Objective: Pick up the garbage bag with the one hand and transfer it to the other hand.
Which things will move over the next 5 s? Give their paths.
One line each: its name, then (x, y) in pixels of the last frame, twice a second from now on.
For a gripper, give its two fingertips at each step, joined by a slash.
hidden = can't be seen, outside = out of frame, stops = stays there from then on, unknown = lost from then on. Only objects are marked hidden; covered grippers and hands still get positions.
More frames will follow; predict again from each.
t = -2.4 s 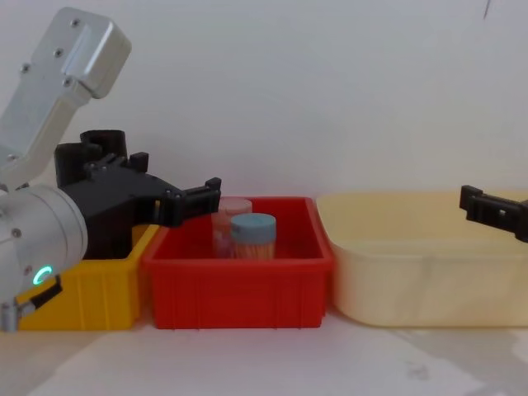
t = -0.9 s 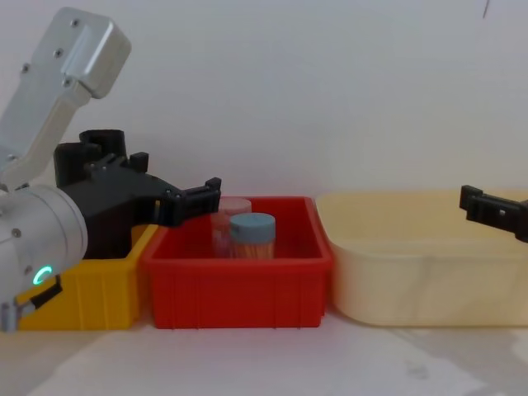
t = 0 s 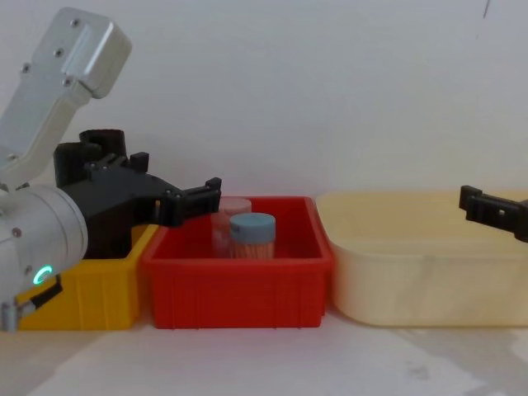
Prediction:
left gripper: (216, 196)/(143, 167) (203, 177)/(132, 148) (84, 141)/(7, 116) outside outside (44, 164)/(23, 163) (72, 168)/(23, 161) (86, 171)/(46, 162) (92, 169)/(59, 161) (96, 168)/(78, 162) (96, 168)/(91, 163)
right gripper: (463, 202)/(526, 186) (429, 199)/(502, 181) (358, 165)/(422, 152) (303, 159)/(332, 157) (276, 155)/(297, 153) (256, 151)/(272, 150) (257, 149)/(272, 148) (264, 142)/(279, 142) (263, 143)/(278, 143) (257, 154)/(272, 153) (237, 183)/(251, 181)

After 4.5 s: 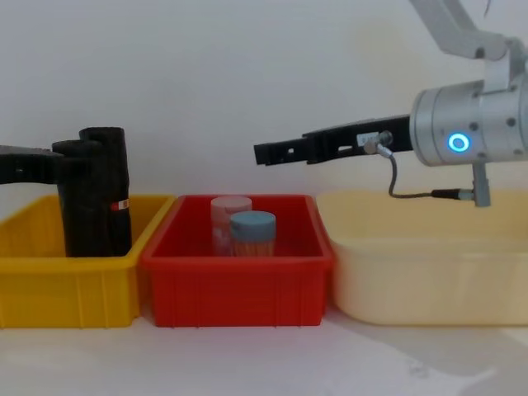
black garbage bag roll: (86, 221) (86, 221) (86, 221) (86, 221) (86, 221) (86, 221) (86, 221) (86, 221) (86, 221) (89, 168) (117, 109)
toothpick jar with blue lid: (252, 255) (252, 255) (252, 255) (252, 255) (252, 255) (252, 255) (251, 255) (250, 255) (250, 255) (245, 211) (263, 156)
left gripper: (96, 168)/(78, 162) (96, 168)/(91, 163) (96, 168)/(91, 163) (96, 168)/(91, 163) (96, 168)/(91, 163) (96, 168)/(91, 163) (96, 168)/(91, 163) (96, 168)/(91, 163) (96, 169)/(91, 163) (97, 120)/(92, 114) (123, 58)/(117, 54)
right gripper: (257, 154)/(272, 153) (237, 183)/(251, 181) (220, 198)/(234, 195) (220, 209)/(233, 205) (219, 220)/(233, 216) (222, 222)/(232, 218) (224, 224)/(232, 220) (225, 226)/(232, 222) (225, 227)/(232, 223) (222, 181)/(228, 178) (240, 126)/(247, 124)

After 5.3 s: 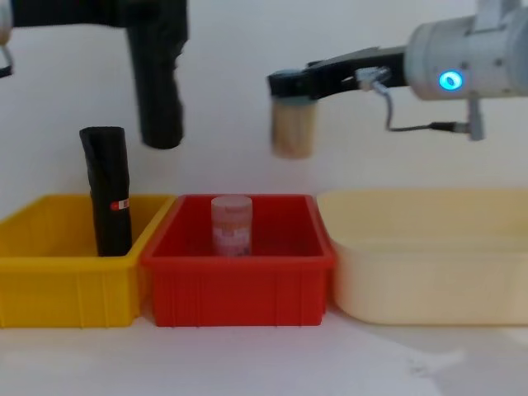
black garbage bag roll: (158, 68) (233, 64) (309, 59) (340, 58) (350, 57) stops
toothpick jar with blue lid: (294, 114) (371, 123) (448, 131) (464, 247) (458, 234) (445, 235) stops
left gripper: (162, 10)/(155, 8) (248, 5)/(239, 5) (335, 0)/(323, 2) (369, 0)/(354, 2) (380, 0)/(363, 2) (383, 0)/(366, 2) stops
right gripper: (270, 86)/(278, 83) (346, 96)/(355, 92) (423, 106)/(432, 101) (444, 110)/(495, 89) (444, 110)/(505, 86) (399, 73)/(459, 53) (376, 68)/(435, 48) (352, 62)/(411, 43) (328, 56)/(388, 38) (318, 64)/(380, 43) (309, 67)/(369, 46)

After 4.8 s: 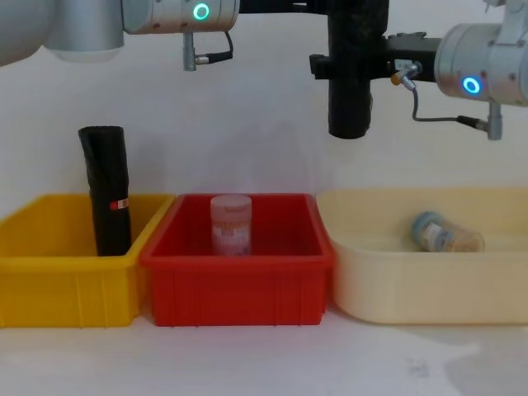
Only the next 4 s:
black garbage bag roll: (353, 57) (353, 57) (351, 58) (349, 58) (350, 58) (377, 50) (429, 73) (473, 153) (516, 233)
right gripper: (312, 66)/(373, 45) (304, 68)/(363, 48) (308, 67)/(352, 51) (311, 66)/(341, 53) (315, 65)/(339, 53) (341, 58)/(365, 46) (388, 49)/(418, 38) (418, 50)/(465, 37) (449, 52)/(512, 36)

